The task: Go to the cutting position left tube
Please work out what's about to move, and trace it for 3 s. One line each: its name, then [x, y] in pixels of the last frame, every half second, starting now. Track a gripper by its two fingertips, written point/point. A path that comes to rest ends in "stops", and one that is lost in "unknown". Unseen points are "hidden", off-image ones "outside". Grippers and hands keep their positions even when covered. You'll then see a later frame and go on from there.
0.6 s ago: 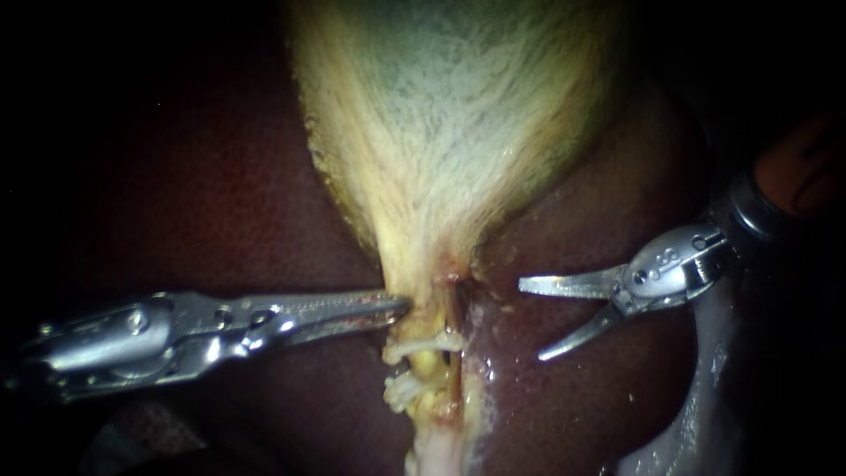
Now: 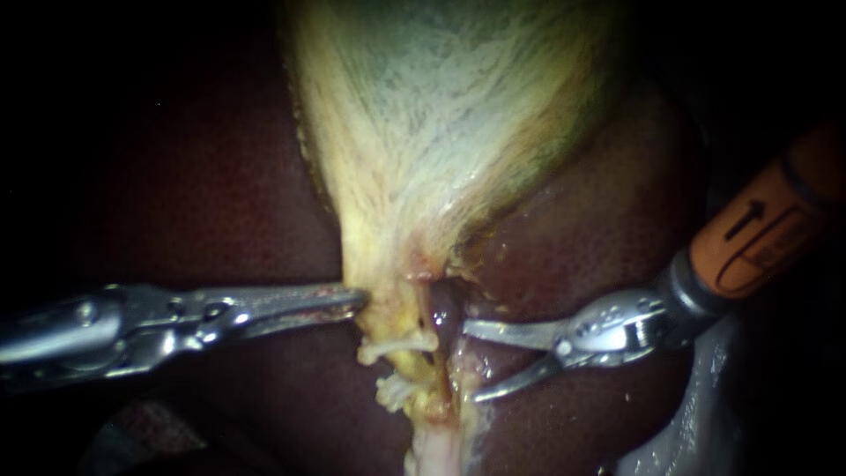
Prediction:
gallbladder with clipped duct: [440, 139] [431, 139] stops
left gripper: [366, 296]/[362, 308] [337, 280]/[332, 292] [323, 295]/[317, 305] [324, 317]/[319, 327] [330, 311]/[324, 322] [332, 297]/[327, 308] [334, 297]/[329, 308]
right gripper: [465, 327]/[473, 398] [383, 374]/[397, 439] [388, 361]/[399, 422] [384, 345]/[391, 408] [382, 351]/[372, 417] [371, 361]/[358, 427] [360, 362]/[346, 426]

